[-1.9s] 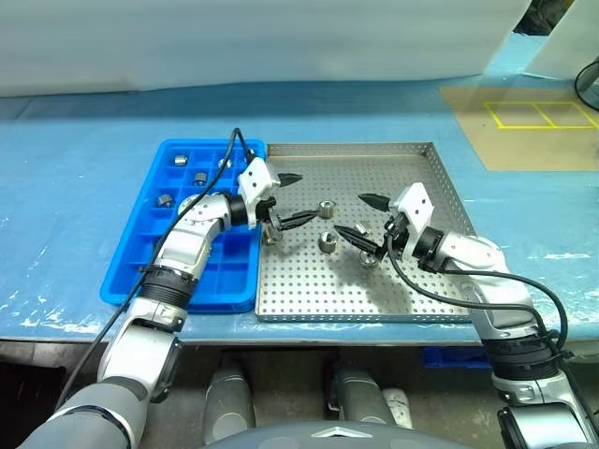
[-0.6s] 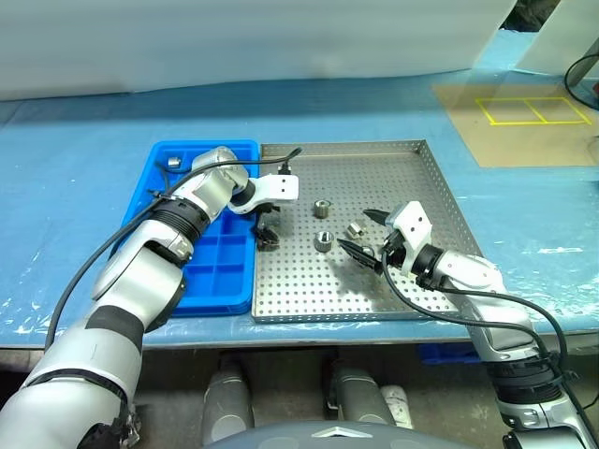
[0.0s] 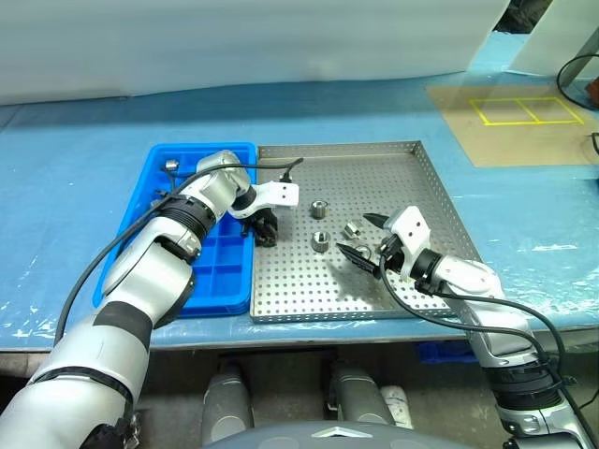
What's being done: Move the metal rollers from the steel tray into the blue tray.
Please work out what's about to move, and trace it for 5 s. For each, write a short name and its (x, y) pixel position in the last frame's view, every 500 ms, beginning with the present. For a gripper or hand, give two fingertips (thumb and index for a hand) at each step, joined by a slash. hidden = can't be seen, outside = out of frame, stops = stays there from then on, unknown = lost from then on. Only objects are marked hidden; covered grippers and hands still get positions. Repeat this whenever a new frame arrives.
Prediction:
metal roller: (266, 238) (271, 214) (237, 169) hidden hidden hidden (168, 241) (165, 241) (154, 245) (150, 249) (147, 251)
metal roller: (320, 241) (324, 242) (335, 241) (340, 243) (345, 245) (345, 245) (344, 245) (339, 244) (328, 242) (324, 245) (317, 221)
metal roller: (318, 210) (323, 210) (333, 210) hidden hidden hidden (344, 210) (339, 210) (328, 210) hidden (320, 209)
metal roller: (352, 230) (356, 231) hidden hidden hidden hidden hidden (369, 232) (362, 231) (356, 230) (353, 230)
metal roller: (362, 254) (366, 256) (376, 259) (382, 262) (387, 264) (388, 265) (387, 264) (381, 262) (369, 258) (365, 256) (363, 256)
metal roller: hidden hidden hidden hidden hidden hidden (418, 259) hidden (398, 247) stops
left gripper: (269, 229)/(268, 244) (281, 208)/(287, 219) (234, 163)/(248, 166) (185, 172)/(202, 170) (160, 203)/(176, 199) (154, 216)/(183, 212) (212, 193)/(249, 198) (287, 188)/(316, 207) (330, 202)/(349, 231) (330, 229)/(343, 253) (323, 212)/(335, 229)
right gripper: (362, 215)/(336, 244) (347, 209)/(324, 241) (321, 206)/(305, 242) (310, 210)/(297, 246) (307, 213)/(297, 250) (309, 215)/(300, 253) (319, 200)/(305, 236) (343, 193)/(323, 223) (375, 206)/(349, 232) (402, 195)/(370, 220) (387, 186)/(358, 213)

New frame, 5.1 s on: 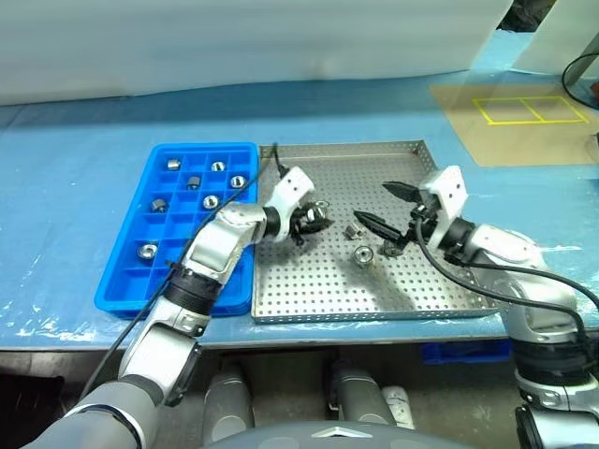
metal roller: (147, 252) hidden hidden hidden (172, 236) (141, 254) (142, 254) (140, 254) (176, 235) hidden (205, 222)
metal roller: (315, 214) (269, 202) (222, 204) hidden hidden (171, 229) (172, 228) (170, 229) hidden hidden (235, 206)
metal roller: (320, 209) hidden hidden hidden (343, 210) (315, 207) (319, 202) (314, 182) (254, 185) (222, 209) (210, 241)
metal roller: (353, 230) hidden hidden (380, 239) hidden (350, 227) (351, 227) (350, 227) (376, 237) hidden hidden
metal roller: (363, 256) (375, 260) (388, 265) (391, 267) (386, 263) (358, 254) (359, 254) (358, 254) (388, 266) (397, 271) hidden
metal roller: (393, 246) hidden hidden hidden (417, 258) (389, 243) (390, 243) hidden hidden hidden hidden
left gripper: (321, 206)/(334, 222) (268, 190)/(285, 204) (216, 189)/(235, 202) (190, 184)/(228, 190) (259, 155)/(297, 166) (314, 184)/(335, 206) (316, 193)/(328, 207) (309, 178)/(321, 191) (243, 185)/(265, 189) (212, 210)/(234, 212) (198, 242)/(223, 244)
right gripper: (382, 184)/(354, 212) (340, 186)/(320, 218) (304, 190)/(292, 226) (293, 193)/(283, 231) (331, 193)/(312, 227) (376, 206)/(346, 234) (384, 207)/(353, 235) (356, 195)/(329, 224) (293, 191)/(281, 226) (272, 192)/(270, 230) (258, 199)/(258, 239)

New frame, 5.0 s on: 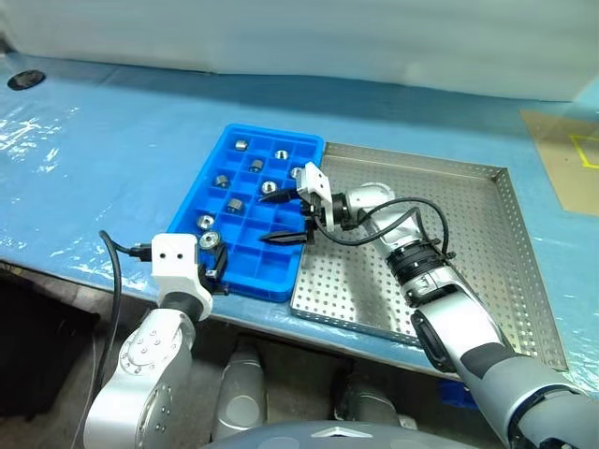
metal roller: (205, 222) (212, 220) (188, 228) (159, 243) (155, 245) (154, 246) (159, 243) (179, 233) (198, 223) (199, 223) (187, 228)
metal roller: (235, 206) (241, 204) (217, 210) (189, 220) (185, 222) (184, 223) (189, 221) (207, 213) (227, 207) (228, 207) (216, 210)
metal roller: (210, 241) (217, 254) hidden (170, 276) (172, 275) hidden hidden hidden hidden hidden hidden
metal roller: hidden hidden hidden (360, 229) (362, 230) (361, 226) (324, 197) (259, 199) (242, 223) (248, 229) hidden
metal roller: hidden hidden (399, 268) (375, 259) (371, 257) (374, 256) (378, 257) (387, 265) hidden hidden hidden
metal roller: hidden hidden hidden hidden hidden hidden (394, 241) hidden hidden (403, 227) hidden
left gripper: (198, 242)/(223, 244) (190, 238)/(234, 241) (259, 192)/(298, 205) (306, 195)/(334, 219) (318, 198)/(343, 226) (313, 196)/(337, 226) (292, 208)/(316, 240) (258, 224)/(288, 251) (238, 236)/(274, 262) (245, 231)/(279, 257) (275, 219)/(304, 249)
right gripper: (258, 199)/(258, 239) (260, 197)/(259, 237) (324, 197)/(310, 232) (367, 214)/(346, 241) (373, 214)/(350, 236) (368, 218)/(353, 232) (330, 190)/(316, 204) (262, 191)/(255, 209) (242, 210)/(236, 233) (251, 193)/(243, 227) (290, 183)/(276, 210)

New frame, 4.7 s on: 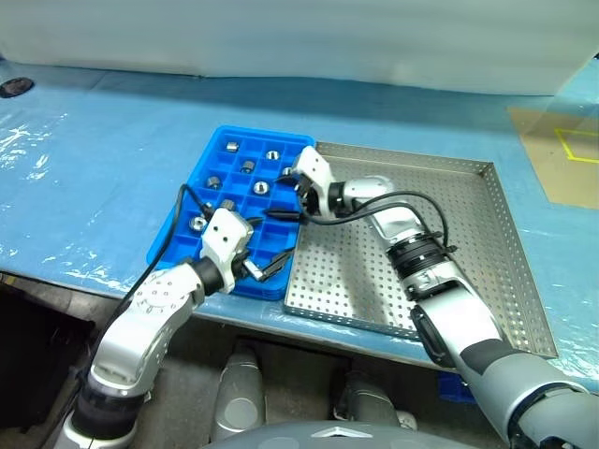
metal roller: (197, 224) (177, 233) (162, 239) (160, 241) (158, 243) (160, 242) (163, 240) (167, 239) (163, 241) (162, 241) (171, 236)
metal roller: (226, 207) (207, 213) (192, 218) (190, 219) (188, 221) (189, 221) (193, 219) (196, 217) (193, 219) (192, 220) (201, 216)
metal roller: hidden hidden (379, 256) (377, 256) (375, 256) (376, 258) (378, 261) (380, 263) (383, 262) (368, 253) (326, 237)
metal roller: hidden hidden (306, 169) (287, 157) (280, 155) (283, 155) (287, 155) (291, 154) (286, 154) (285, 154) (295, 154)
left gripper: (263, 219)/(295, 248) (286, 218)/(312, 251) (303, 218)/(325, 252) (308, 215)/(329, 250) (315, 214)/(335, 248) (313, 214)/(333, 248) (306, 215)/(327, 248) (299, 216)/(321, 249) (308, 221)/(329, 257) (310, 229)/(328, 265) (291, 230)/(313, 264)
right gripper: (274, 180)/(263, 212) (304, 186)/(287, 207) (327, 190)/(307, 203) (358, 191)/(337, 209) (386, 211)/(362, 234) (383, 221)/(363, 242) (371, 219)/(355, 238) (358, 218)/(347, 234) (377, 235)/(361, 259) (375, 245)/(358, 270) (332, 229)/(318, 251)

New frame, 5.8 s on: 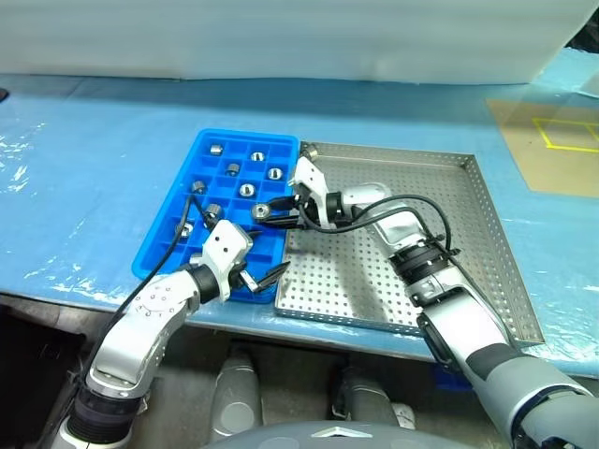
metal roller: (184, 229) (191, 226) (193, 226) (196, 224) (185, 227) (161, 240) (147, 248) (154, 244) (158, 241) (162, 239) (187, 226)
metal roller: (213, 210) (221, 208) (222, 208) (225, 206) (215, 209) (191, 219) (177, 225) (184, 222) (189, 220) (191, 219) (217, 210)
metal roller: hidden (236, 233) hidden hidden hidden hidden hidden hidden (208, 243) (210, 242) (233, 235)
metal roller: (261, 212) (263, 214) (266, 207) (275, 207) (270, 217) hidden (236, 226) hidden hidden hidden (273, 219)
metal roller: (310, 152) (320, 156) (325, 162) hidden hidden (346, 203) (323, 197) (313, 188) (303, 168) (297, 173) (267, 194)
left gripper: (262, 232)/(290, 262) (259, 234)/(288, 264) (259, 233)/(288, 263) (260, 233)/(288, 263) (280, 225)/(305, 258) (310, 221)/(328, 257) (312, 224)/(328, 260) (296, 224)/(316, 259) (292, 224)/(313, 259) (282, 226)/(305, 261) (255, 239)/(286, 271)
right gripper: (266, 203)/(256, 222) (267, 205)/(260, 223) (271, 198)/(264, 216) (279, 193)/(274, 215) (296, 173)/(284, 205) (363, 180)/(338, 204) (352, 179)/(325, 195) (319, 183)/(303, 195) (312, 169)/(299, 177) (305, 173)/(296, 182) (275, 191)/(269, 203)
human hand: outside (512, 241)/(507, 215) (365, 181)/(363, 168) (435, 228)/(432, 214) (562, 329)/(549, 318) outside outside outside outside outside outside

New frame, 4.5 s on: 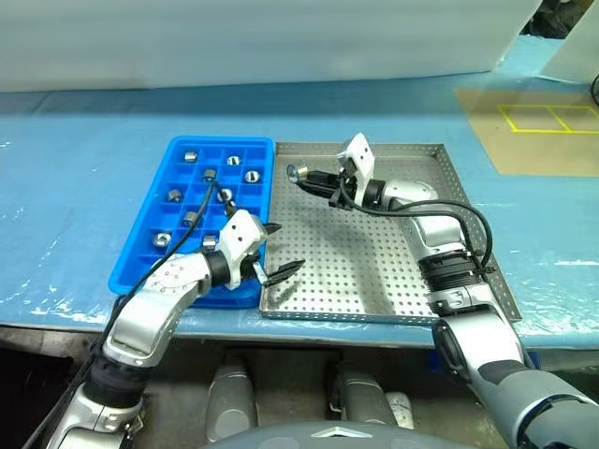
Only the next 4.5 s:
metal roller: (162, 239) (187, 226) (206, 220) (209, 219) (198, 223) (160, 240) (146, 249) stops
metal roller: (191, 219) (217, 210) (235, 205) (239, 205) (227, 207) (190, 220) (176, 225) stops
metal roller: (210, 242) (233, 235) (250, 232) (253, 231) (243, 232) hidden hidden hidden hidden hidden
metal roller: hidden (273, 219) (290, 218) (293, 218) (283, 218) hidden hidden hidden hidden hidden
metal roller: (297, 173) (267, 194) (269, 242) (271, 253) (269, 268) (238, 273) (226, 277) stops
left gripper: (282, 226)/(305, 261) (255, 239)/(286, 271) (240, 268)/(273, 299) (250, 257)/(282, 289) (267, 239)/(292, 274) (292, 200)/(315, 231) (301, 191)/(325, 221) stops
right gripper: (305, 173)/(296, 182) (275, 191)/(269, 203) (277, 237)/(272, 251) (285, 235)/(284, 257) (299, 220)/(296, 256) (362, 193)/(339, 220) (394, 192)/(364, 215) (371, 195)/(344, 222) (365, 194)/(338, 221) (363, 194)/(335, 221)

